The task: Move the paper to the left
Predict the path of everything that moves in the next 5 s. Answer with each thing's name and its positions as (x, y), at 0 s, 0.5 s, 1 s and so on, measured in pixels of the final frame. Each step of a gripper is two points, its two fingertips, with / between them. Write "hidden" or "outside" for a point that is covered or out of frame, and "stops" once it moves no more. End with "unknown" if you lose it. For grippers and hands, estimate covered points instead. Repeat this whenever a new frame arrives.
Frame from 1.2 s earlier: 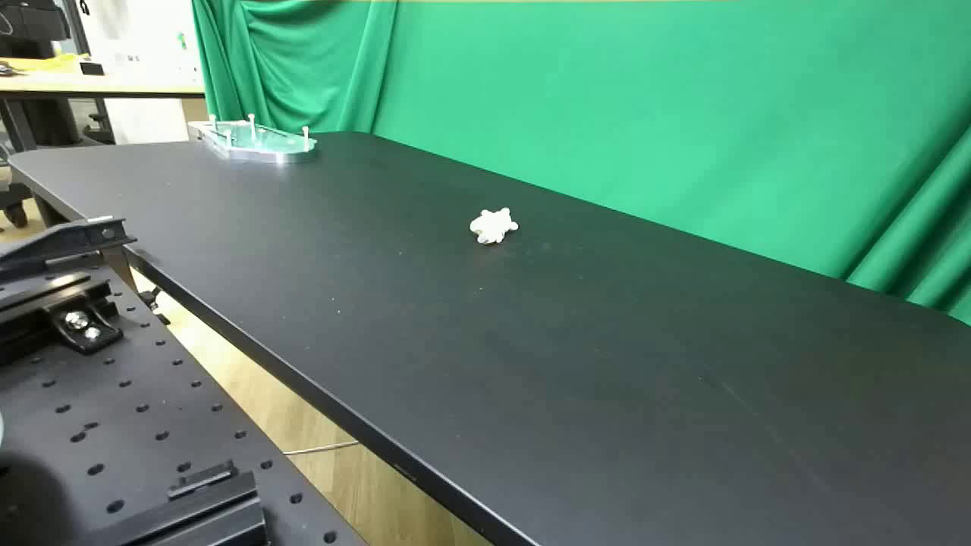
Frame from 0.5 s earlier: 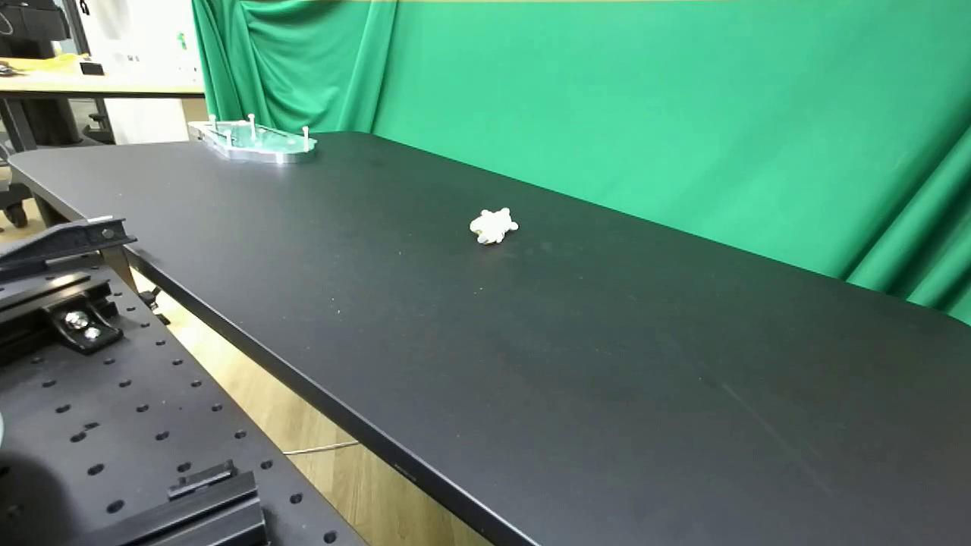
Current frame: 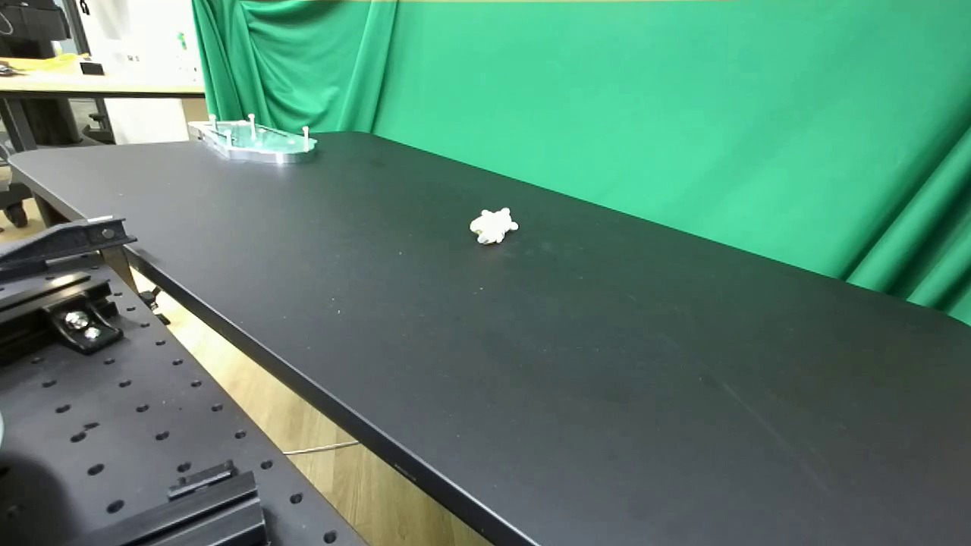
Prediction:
gripper: outside outside outside (575, 23)/(499, 14) (572, 133)/(513, 116) (536, 163)/(482, 151) (536, 184)/(483, 174) (526, 205)/(474, 194) (525, 224)/(475, 212) (515, 231)/(490, 225) (510, 230)/(491, 225)

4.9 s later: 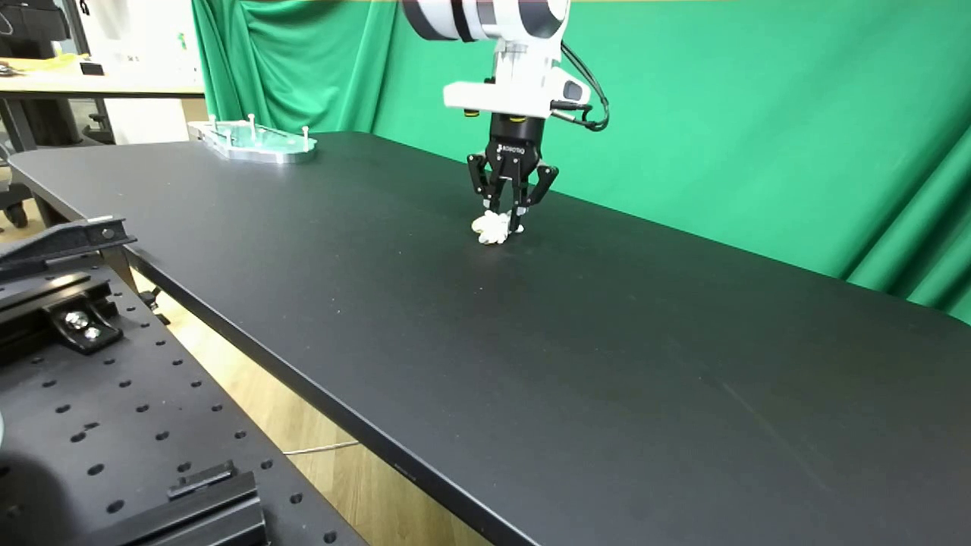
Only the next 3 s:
crumpled white paper: (496, 228) (466, 205) (442, 211) (419, 219) (408, 223) stops
gripper: (512, 231)/(493, 227) (485, 209)/(466, 205) (437, 201)/(418, 196) (427, 218)/(407, 213) (444, 207)/(401, 196) (466, 172)/(413, 165) unknown

